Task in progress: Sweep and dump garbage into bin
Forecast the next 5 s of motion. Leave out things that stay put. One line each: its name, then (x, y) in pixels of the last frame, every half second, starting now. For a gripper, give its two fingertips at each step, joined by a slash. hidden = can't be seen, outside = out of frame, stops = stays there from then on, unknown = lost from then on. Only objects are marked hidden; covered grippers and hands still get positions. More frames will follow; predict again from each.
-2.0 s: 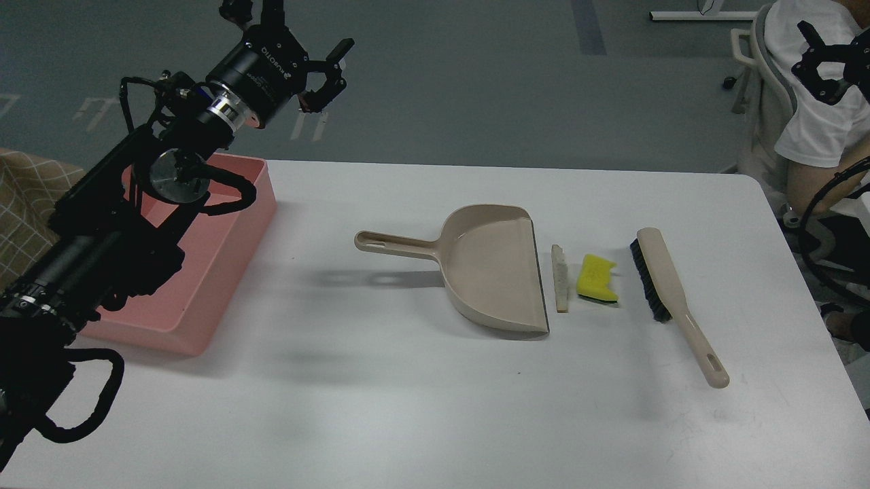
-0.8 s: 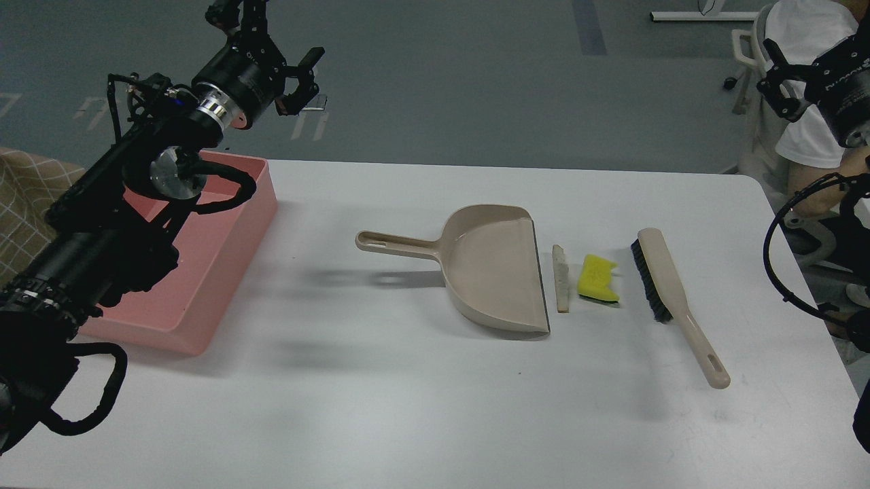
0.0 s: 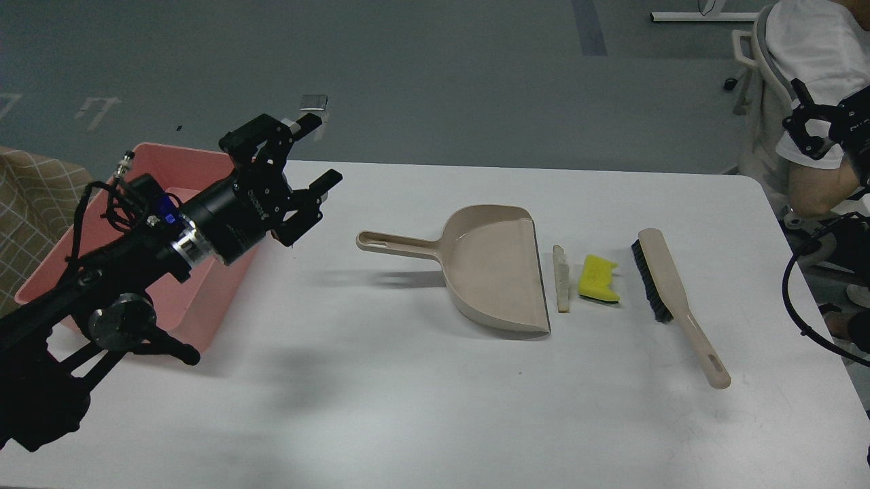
robot's left gripper: (319, 144)/(336, 192) (344, 237)/(340, 272) (355, 219)/(353, 254) (382, 220)/(378, 254) (391, 230)/(390, 236) (400, 234)/(400, 234) (385, 225)/(385, 225) (395, 238)/(395, 238) stops
robot's right gripper: outside/(809, 79) outside/(837, 82) outside/(833, 86) outside/(843, 84) outside/(844, 84) outside/(850, 87) (864, 78)/outside (760, 219)/(808, 245) (668, 299)/(718, 306) (656, 335)/(704, 338) (663, 340)/(690, 341)

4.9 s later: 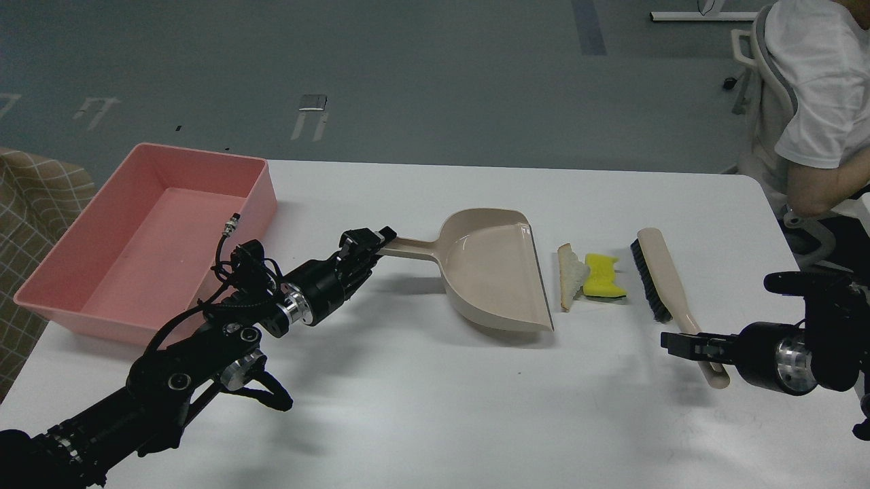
beige dustpan: (480, 266) (480, 266) (474, 268) (472, 270) (471, 262) (455, 217) (362, 124) (191, 118) (111, 160) (68, 173) (58, 171)
beige hand brush with black bristles: (673, 297) (672, 297) (647, 298) (591, 294) (541, 262) (667, 172) (721, 174) (727, 173) (722, 169) (713, 163) (705, 158)
yellow sponge: (602, 277) (602, 277) (589, 276) (548, 271) (480, 259) (471, 200) (376, 98) (201, 93) (164, 145) (192, 177) (226, 204)
triangular bread slice: (571, 276) (571, 276) (562, 277) (519, 276) (454, 269) (442, 227) (353, 136) (185, 135) (113, 174) (79, 185) (131, 201)
robot's left gripper: (390, 238)/(390, 238) (390, 238)/(390, 238) (388, 239)/(388, 239) (385, 244)/(385, 244) (385, 244)/(385, 244) (367, 215)/(367, 215) (254, 132)/(254, 132) (62, 134)/(62, 134) outside outside outside
robot's right gripper: (663, 341)/(690, 343) (670, 335)/(686, 336) (672, 336)/(672, 336) (610, 332)/(611, 332) (530, 308)/(530, 308) (663, 198)/(665, 199) (723, 217)/(725, 218) (723, 213)/(725, 214) (717, 209)/(718, 210) (705, 204)/(706, 205) (701, 199)/(702, 201)

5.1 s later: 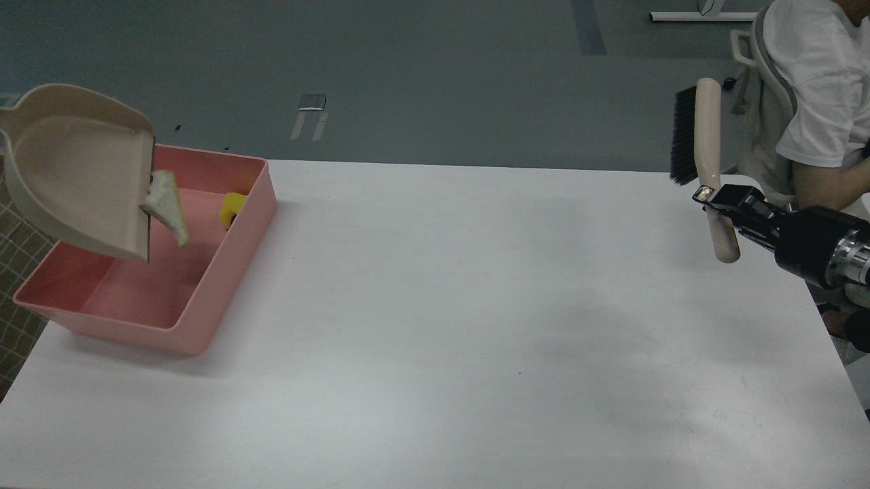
beige dustpan: (64, 166) (98, 122) (226, 111) (219, 108) (284, 90) (467, 186) (503, 239) (513, 267) stops
beige hand brush with black bristles: (703, 158) (712, 154) (762, 148) (759, 151) (757, 160) (791, 215) (740, 270) (710, 299) stops
triangular bread slice: (166, 206) (213, 265) (213, 265) (213, 265) (213, 265) hidden (213, 265) stops
robot's left gripper: outside outside (63, 62)/(63, 62) (9, 114)/(9, 114) (181, 97)/(181, 97) (367, 147)/(367, 147) (428, 209)/(428, 209) (427, 214)/(416, 239) (417, 199)/(404, 236) (365, 183)/(355, 222) (313, 69)/(322, 121)
robot's right gripper: (700, 198)/(701, 199) (708, 193)/(710, 195) (756, 188)/(759, 190) (749, 197)/(751, 200) (753, 201)/(756, 203) (788, 246)/(792, 249) (737, 312)/(740, 314) (701, 331)/(719, 339) (697, 325)/(732, 341) (764, 282)/(813, 304) (848, 95)/(857, 146)

